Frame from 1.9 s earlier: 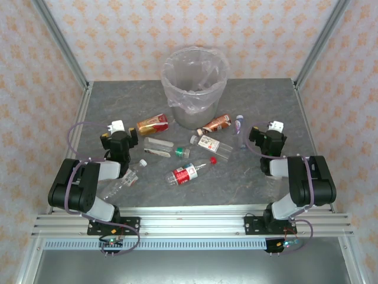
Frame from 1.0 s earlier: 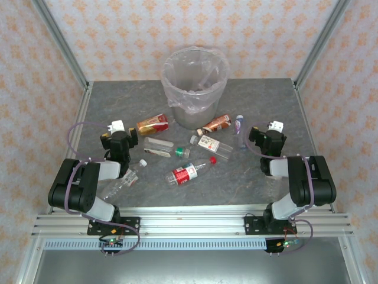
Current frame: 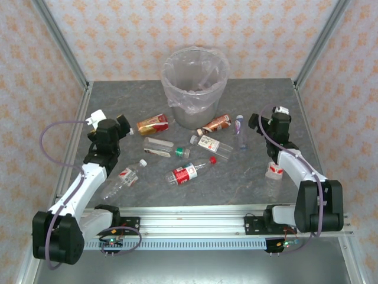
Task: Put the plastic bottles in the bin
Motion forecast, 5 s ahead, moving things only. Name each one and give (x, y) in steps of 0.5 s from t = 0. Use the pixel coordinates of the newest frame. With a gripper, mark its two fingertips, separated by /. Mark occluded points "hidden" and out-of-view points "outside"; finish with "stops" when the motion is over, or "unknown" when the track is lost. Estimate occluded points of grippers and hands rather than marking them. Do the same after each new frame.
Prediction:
small bottle with purple label: (240, 132) (240, 132) (240, 132) (242, 133) (249, 124) (247, 97) (233, 77) (216, 69) (200, 62) (191, 101) hidden
robot's left gripper: (98, 129)/(119, 118) (109, 136)/(126, 123) (111, 136)/(128, 123) (111, 136)/(128, 123) (111, 135)/(128, 123) (116, 132)/(132, 119) (116, 137)/(133, 124) (116, 140)/(132, 126) (116, 141)/(133, 128) stops
robot's right gripper: (255, 117)/(274, 124) (236, 132)/(254, 137) (235, 136)/(250, 140) (239, 137)/(249, 140) (243, 131)/(253, 134) (239, 103)/(249, 106) (214, 67)/(224, 69) (197, 61)/(207, 61) (192, 67)/(204, 67) (190, 71)/(205, 70) (190, 71)/(206, 69)

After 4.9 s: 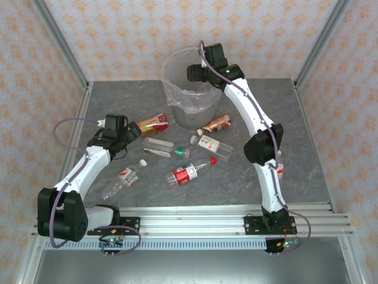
clear white-capped water bottle with red-white label: (122, 180) (122, 180) (122, 180) (122, 180) (122, 180) (122, 180) (124, 181) (132, 181) (133, 180) (135, 181) (136, 179)
robot's left gripper: (117, 142)/(134, 130) (113, 146)/(131, 135) (108, 154)/(128, 143) (115, 156)/(134, 145) (120, 158)/(141, 151) (118, 170)/(140, 165) (117, 176)/(139, 171) (123, 171)/(143, 166) (126, 169)/(147, 164) (128, 181)/(146, 176) (131, 180)/(144, 177)
robot's right gripper: (190, 73)/(206, 72) (192, 67)/(211, 64) (210, 86)/(233, 84) (224, 108)/(247, 110) (228, 111)/(250, 115) (230, 113)/(252, 117) (229, 114)/(251, 118) (228, 116)/(249, 120) (228, 115)/(249, 120) (227, 116)/(249, 121) (225, 116)/(246, 120)

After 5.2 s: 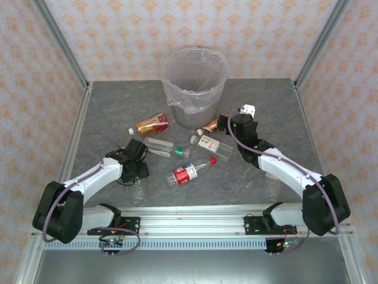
clear white-capped water bottle with red-white label: (136, 177) (131, 159) (132, 121) (146, 81) (165, 45) (183, 61) (185, 73) (186, 86) (190, 98) stops
robot's left gripper: (131, 176)/(143, 173) (126, 159)/(138, 154) (129, 119)/(140, 114) (143, 77)/(154, 73) (161, 40)/(173, 37) (183, 52)/(196, 53) (179, 69)/(192, 70) (176, 73)/(192, 74) (174, 68)/(195, 70) (171, 66)/(193, 68) (139, 85)/(163, 82)
robot's right gripper: (224, 116)/(245, 120) (225, 113)/(246, 117) (226, 112)/(247, 115) (231, 112)/(252, 116) (237, 112)/(258, 117) (239, 115)/(259, 121) (239, 117)/(260, 123) (240, 118)/(261, 124) (242, 123)/(263, 130) (257, 133)/(279, 142) (274, 147)/(294, 159)

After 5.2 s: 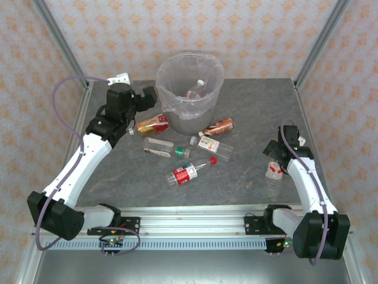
clear white-capped water bottle with red-white label: (274, 176) (273, 174) (269, 169) (268, 166) (269, 168) (270, 169) (267, 165) (260, 156) (248, 135) (226, 89) (213, 72)
robot's left gripper: (127, 95)/(150, 89) (116, 112)/(138, 103) (117, 113)/(138, 103) (117, 113)/(138, 103) (116, 114)/(138, 104) (116, 114)/(138, 104) (117, 114)/(138, 105) (117, 114)/(139, 105) (126, 118)/(146, 107) (129, 126)/(147, 115) (128, 127)/(147, 118)
robot's right gripper: (273, 151)/(292, 164) (266, 163)/(284, 176) (254, 165)/(271, 178) (258, 163)/(272, 179) (262, 165)/(272, 178) (263, 167)/(272, 178) (260, 161)/(267, 169) (255, 149)/(262, 156) (242, 128)/(248, 133) (218, 83)/(224, 86) (196, 55)/(205, 57)

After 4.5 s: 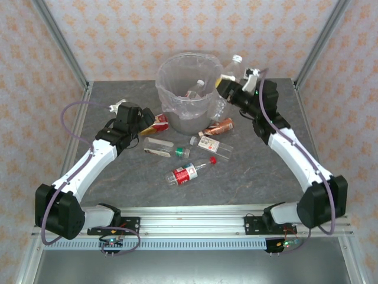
clear white-capped water bottle with red-white label: (226, 89) (213, 72) (203, 61) (203, 73) (202, 84) (202, 91) stops
brown coffee bottle: (217, 127) (217, 127) (217, 128) (218, 130) (219, 132) (219, 134) stops
robot's left gripper: (129, 126)/(147, 115) (128, 127)/(147, 118) (123, 127)/(144, 117) (119, 127)/(140, 117) (119, 129)/(139, 118) (121, 129)/(140, 119) (124, 131)/(143, 121) (130, 142)/(147, 130) (137, 150)/(152, 136) (146, 156)/(158, 139) (153, 155)/(163, 137)
robot's right gripper: (218, 82)/(224, 85) (196, 54)/(204, 56) (193, 62)/(203, 61) (192, 71)/(205, 68) (191, 79)/(206, 72) (188, 83)/(206, 74) (192, 78)/(212, 70) (198, 94)/(220, 85) (204, 103)/(225, 98) (207, 108)/(227, 107) (210, 108)/(231, 107)

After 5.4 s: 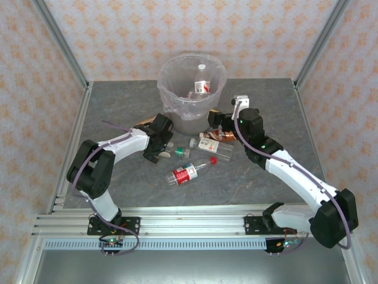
clear bottle with green neck band: (165, 149) (164, 148) (160, 148) (155, 145) (146, 138) (139, 126) (137, 101) (143, 69) (165, 59) (176, 61) (177, 70)
robot's left gripper: (156, 156)/(166, 139) (156, 154)/(163, 142) (151, 152)/(158, 141) (146, 145)/(154, 136) (137, 134)/(146, 125) (125, 126)/(135, 118) (125, 99)/(135, 91) (130, 65)/(141, 59) (152, 50)/(165, 47) (171, 56)/(183, 56) (171, 65)/(182, 69)
robot's right gripper: (213, 111)/(234, 109) (215, 112)/(237, 111) (215, 113)/(236, 112) (209, 110)/(229, 107) (206, 110)/(226, 106) (207, 110)/(226, 106) (209, 109)/(228, 107) (213, 108)/(232, 106) (218, 110)/(238, 108) (219, 112)/(239, 111) (221, 112)/(242, 111)

